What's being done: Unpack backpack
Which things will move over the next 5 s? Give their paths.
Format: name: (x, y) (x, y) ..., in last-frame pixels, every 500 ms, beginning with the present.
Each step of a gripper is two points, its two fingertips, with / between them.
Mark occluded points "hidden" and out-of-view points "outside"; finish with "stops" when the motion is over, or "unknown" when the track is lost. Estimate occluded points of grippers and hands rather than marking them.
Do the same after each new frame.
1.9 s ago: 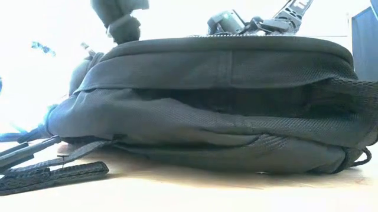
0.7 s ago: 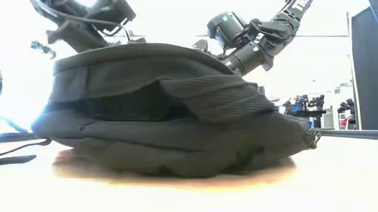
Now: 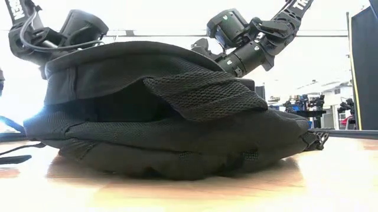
black backpack: (165, 113) (165, 111) (167, 110) (168, 110) (168, 110) (168, 110) (168, 110) (168, 110) (168, 107) (168, 103) (168, 107)
robot's left gripper: (156, 102)/(159, 97) (156, 95)/(158, 88) (161, 79)/(162, 70) (163, 65)/(163, 54) (163, 47)/(161, 34) (160, 25)/(154, 11) (165, 22)/(160, 9) (171, 22)/(163, 7) outside (133, 21)/(126, 10) (152, 23)/(148, 13)
robot's right gripper: (173, 105)/(176, 108) (172, 90)/(174, 95) (174, 51)/(175, 58) (179, 32)/(179, 41) (188, 11)/(185, 23) outside outside outside (281, 17)/(268, 35) (259, 51)/(254, 60) (170, 8)/(171, 16)

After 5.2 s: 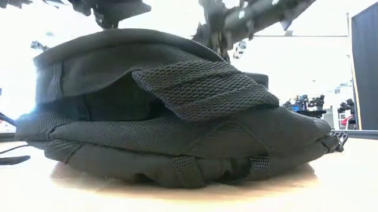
black backpack: (168, 110) (172, 110) (173, 107) (172, 101) (172, 104) (172, 109) (169, 111) (165, 112) (161, 113) stops
robot's left gripper: (152, 6)/outside outside (145, 7)/outside (146, 27)/(129, 24) (163, 7)/(167, 16) (170, 33)/(177, 43) (179, 67)/(183, 69) (189, 65)/(192, 64) (189, 64)/(191, 60) (179, 53)/(180, 46) (180, 49)/(180, 42)
robot's right gripper: (178, 56)/(181, 60) (185, 72)/(188, 75) (192, 27)/(194, 32) outside outside (226, 18)/(226, 22) (233, 33)/(232, 37) outside outside (239, 3)/(236, 11) (215, 3)/(214, 11)

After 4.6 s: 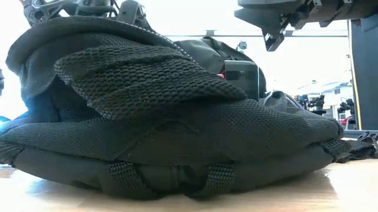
black backpack: (161, 113) (162, 112) (162, 112) (174, 112) (189, 112) (192, 115) (192, 110) (192, 111) (192, 115) stops
robot's left gripper: (178, 54)/(179, 47) (180, 48)/(180, 40) (180, 44)/(180, 35) outside (134, 7)/outside (135, 19)/(119, 2) (135, 17)/(119, 0) (144, 30)/(138, 21) (168, 29)/(172, 28) (174, 49)/(176, 46) (174, 54)/(177, 52)
robot's right gripper: (237, 2)/(235, 10) (202, 8)/(201, 16) (184, 68)/(186, 72) (186, 77)/(189, 80) (196, 95)/(199, 98) (190, 69)/(192, 75) (199, 11)/(198, 19) (199, 31)/(199, 37) (210, 70)/(212, 73) (209, 66)/(211, 71) (208, 65)/(210, 70)

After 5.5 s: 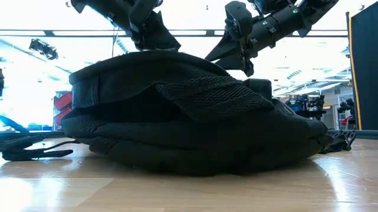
black backpack: (192, 115) (192, 115) (186, 116) (198, 116) (231, 113) (249, 112) (248, 110) (243, 108) (237, 107) (237, 104) (236, 102)
robot's left gripper: (179, 51)/(181, 48) (172, 67)/(175, 65) (158, 90)/(162, 91) (169, 110)/(174, 109) (182, 97)/(187, 94) (197, 41)/(201, 32) (198, 0)/outside outside outside outside outside
robot's right gripper: (206, 60)/(209, 67) (204, 55)/(207, 64) (203, 52)/(206, 60) (209, 67)/(213, 73) (224, 88)/(228, 89) (236, 103)/(240, 104) (229, 99)/(234, 100) (212, 76)/(216, 81) (200, 33)/(202, 42) (201, 5)/(200, 16) (203, 0)/(200, 12)

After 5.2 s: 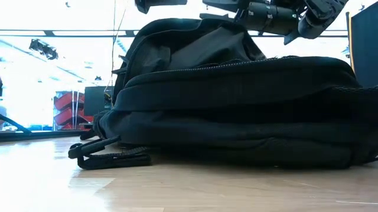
black backpack: (236, 101) (237, 102) (237, 107) (237, 107) (238, 107) (239, 107) (239, 108) (239, 108) (240, 109) stops
robot's left gripper: (188, 1)/outside (200, 33)/(204, 26) (202, 53)/(202, 53) (202, 53)/(202, 53) (203, 52)/(203, 52) (203, 55)/(203, 55) (203, 56)/(203, 56) (203, 55)/(203, 55) (203, 55)/(203, 55) (203, 55)/(203, 55) (197, 54)/(197, 54)
robot's right gripper: (203, 0)/(200, 12) (202, 4)/(200, 15) outside outside (256, 72)/(254, 75) (250, 55)/(249, 57) (231, 4)/(226, 11) (238, 53)/(218, 65) (234, 85)/(220, 89) (250, 101)/(239, 103) (288, 117)/(288, 117)

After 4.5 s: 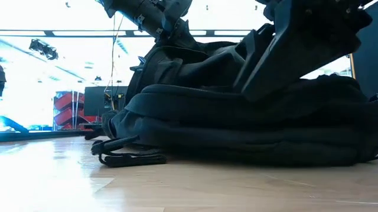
black backpack: (241, 110) (241, 111) (240, 113) (239, 115) (234, 118) (229, 119) (223, 120) (219, 120) (221, 112) (219, 101) (220, 93)
robot's left gripper: (203, 55)/(203, 55) (197, 54)/(197, 54) (188, 65)/(188, 65) (187, 74)/(187, 74) (175, 77)/(175, 77) (158, 95)/(158, 95) (150, 104)/(150, 104) (154, 97)/(155, 94) (159, 60)/(161, 49) (152, 0)/outside outside
robot's right gripper: (250, 101)/(239, 103) (288, 117)/(288, 117) (302, 123)/(302, 123) (305, 124)/(305, 124) (307, 126)/(307, 126) (305, 125)/(305, 125) (304, 124)/(304, 124) (309, 125)/(309, 125) (309, 124)/(309, 124) (307, 123)/(307, 123) (302, 121)/(302, 121)

